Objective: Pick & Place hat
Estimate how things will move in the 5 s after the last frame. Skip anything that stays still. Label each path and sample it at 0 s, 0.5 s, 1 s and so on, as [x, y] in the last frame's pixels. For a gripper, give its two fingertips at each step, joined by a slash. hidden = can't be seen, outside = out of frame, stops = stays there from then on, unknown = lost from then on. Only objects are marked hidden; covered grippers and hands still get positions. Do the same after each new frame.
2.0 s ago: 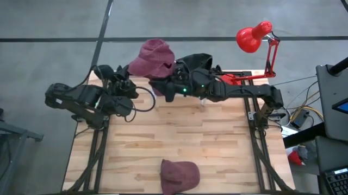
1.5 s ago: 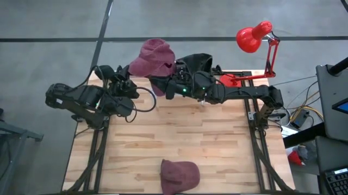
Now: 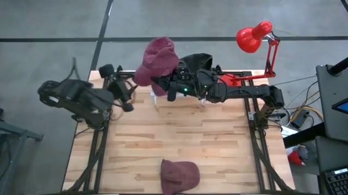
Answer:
maroon baseball cap: [157, 62] [160, 76] [164, 87] [168, 96] [167, 103] [164, 107] [160, 114] [161, 123] [162, 132] [163, 128] [164, 122]
robot's left gripper: [135, 77]/[139, 85] [124, 81]/[126, 88] [136, 107]/[132, 115] [145, 109]/[141, 116] [150, 115]/[145, 122] [146, 121]/[145, 123] [136, 130]/[136, 130] [122, 137]/[122, 137] [134, 140]/[134, 140] [140, 130]/[140, 130] [140, 125]/[140, 125]
robot's right gripper: [152, 77]/[152, 77] [159, 98]/[159, 98] [177, 110]/[177, 110] [184, 124]/[184, 124] [183, 126]/[183, 126] [183, 126]/[183, 126] [179, 127]/[174, 122] [170, 99]/[169, 94] [173, 66]/[174, 65] [156, 96]/[156, 96] [157, 101]/[157, 101]

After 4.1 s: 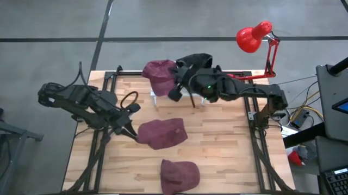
maroon baseball cap: [163, 133] [163, 127] [164, 121] [165, 123] [148, 111] [136, 103] [129, 103] [122, 102] [123, 100] [129, 96] [134, 93]
robot's left gripper: [136, 139]/[136, 139] [140, 127]/[140, 127] [140, 125]/[140, 125] [139, 128]/[139, 128] [132, 119]/[131, 119] [114, 119]/[114, 119] [103, 122]/[103, 122] [113, 121]/[113, 122] [114, 121]/[114, 121] [126, 120]/[126, 120] [129, 106]/[127, 111]
robot's right gripper: [169, 70]/[169, 69] [154, 100]/[154, 100] [158, 99]/[158, 99] [167, 66]/[167, 66] [182, 57]/[182, 57] [171, 90]/[171, 90] [177, 109]/[177, 109] [160, 113]/[159, 112] [151, 121]/[145, 115] [148, 118]/[144, 112] [145, 110]/[145, 110]

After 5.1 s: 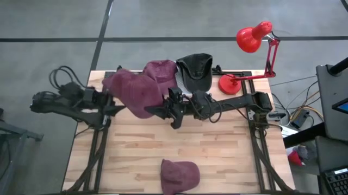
maroon baseball cap: [135, 92] [149, 83] [162, 74] [164, 72] [162, 72] [161, 73] [160, 74] stops
robot's left gripper: [129, 100]/[127, 107] [121, 84]/[121, 95] [122, 87]/[123, 97] [122, 85]/[124, 95] [128, 89]/[129, 99] [131, 91]/[132, 100] [140, 95]/[141, 104] [150, 97]/[151, 105] [145, 79]/[150, 86] [149, 75]/[152, 80] [150, 74]/[154, 79]
robot's right gripper: [145, 108]/[145, 108] [144, 91]/[144, 91] [163, 82]/[163, 82] [165, 79]/[165, 79] [165, 77]/[165, 77] [163, 79]/[163, 80] [162, 79]/[164, 82] [162, 82]/[164, 85] [162, 84]/[165, 87] [160, 86]/[164, 88] [156, 95]/[160, 94]

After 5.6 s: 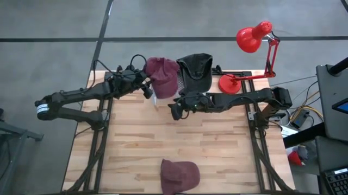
robot's left gripper: [150, 74]/[153, 79] [150, 72]/[153, 77] [150, 72]/[153, 77] [150, 72]/[154, 76] [150, 72]/[154, 76] [150, 72]/[154, 76] [150, 72]/[154, 76] [145, 68]/[149, 72] [141, 78]/[143, 82] [136, 97]/[135, 101] [139, 104]/[137, 107]
robot's right gripper: [168, 105]/[173, 101] [170, 99]/[176, 95] [177, 75]/[177, 75] [171, 66]/[171, 66] [166, 62]/[166, 62] [169, 64]/[169, 64] [170, 58]/[170, 58] [169, 58]/[169, 58] [169, 80]/[169, 80] [185, 106]/[185, 106] [190, 146]/[190, 146]

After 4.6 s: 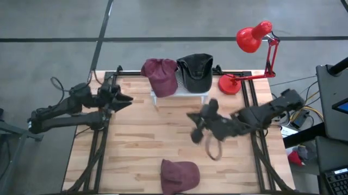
maroon baseball cap: [179, 177] [179, 177] [179, 177] [179, 177] [174, 176] [170, 163] [171, 130] [168, 89] [162, 71] stops
robot's left gripper: [135, 99]/[134, 103] [139, 104]/[137, 107] [140, 109]/[138, 113] [142, 111]/[141, 115] [143, 111]/[142, 114] [143, 107]/[142, 110] [137, 104]/[134, 110] [125, 82]/[127, 89] [128, 83]/[129, 89] [133, 85]/[135, 92] [135, 87]/[136, 94]
robot's right gripper: [187, 113]/[187, 113] [190, 150]/[190, 150] [195, 171]/[197, 168] [197, 178]/[201, 174] [191, 182]/[193, 179] [185, 170]/[185, 170] [182, 150]/[182, 150] [175, 103]/[175, 103] [160, 87]/[161, 87] [163, 85]/[163, 85] [157, 90]/[157, 90]

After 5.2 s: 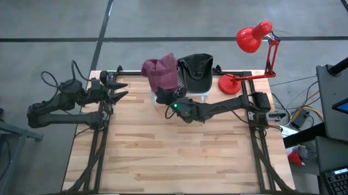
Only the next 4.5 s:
robot's left gripper: [135, 87]/[136, 94] [139, 91]/[140, 98] [144, 96]/[145, 102] [146, 97]/[148, 103] [149, 96]/[151, 102] [151, 99]/[152, 104] [131, 92]/[131, 97] [130, 95]/[131, 99] [138, 108]/[138, 113] [138, 106]/[139, 111]
robot's right gripper: [159, 87]/[159, 87] [158, 90]/[159, 91] [155, 94]/[159, 94] [160, 97]/[164, 97] [159, 105]/[163, 103] [176, 113]/[179, 109] [207, 107]/[209, 104] [215, 130]/[213, 126] [223, 130]/[221, 125] [221, 133]/[219, 129]

